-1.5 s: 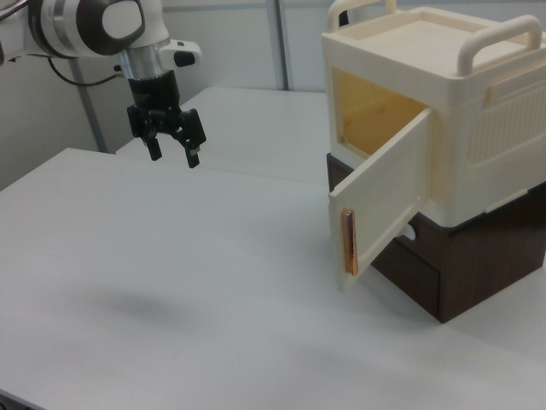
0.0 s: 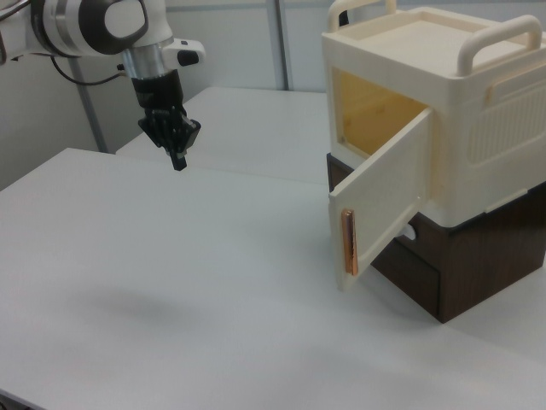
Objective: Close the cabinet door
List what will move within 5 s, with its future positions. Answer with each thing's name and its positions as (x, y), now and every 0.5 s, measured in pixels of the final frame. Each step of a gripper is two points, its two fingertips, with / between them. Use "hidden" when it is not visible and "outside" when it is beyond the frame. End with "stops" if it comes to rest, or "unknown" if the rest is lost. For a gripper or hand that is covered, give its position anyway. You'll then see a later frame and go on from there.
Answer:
cream cabinet door: (386, 195) (386, 195) (386, 195) (386, 195) (386, 195) (386, 195) (385, 192) (380, 171) (375, 150) (373, 134) (375, 133)
gripper: (182, 169)/(182, 169) (196, 148)/(196, 148) (236, 130)/(235, 130) (277, 101)/(277, 101) (335, 124)/(334, 124) (383, 182)/(383, 182) (382, 212)/(382, 211) (339, 166)/(339, 166) (326, 132)/(325, 132) (337, 118)/(337, 118) (348, 105)/(347, 105)

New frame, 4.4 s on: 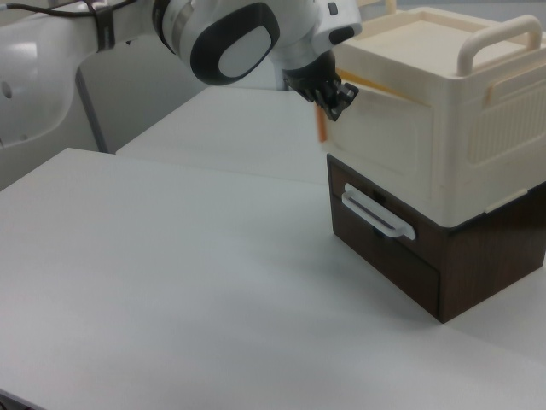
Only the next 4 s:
gripper: (337, 116)/(336, 116) (344, 109)/(343, 109) (358, 102)/(357, 102) (363, 96)/(362, 96) (354, 119)/(353, 119) (277, 153)/(277, 153) (184, 154)/(182, 154) (179, 165)/(158, 164) (191, 164)/(154, 162)

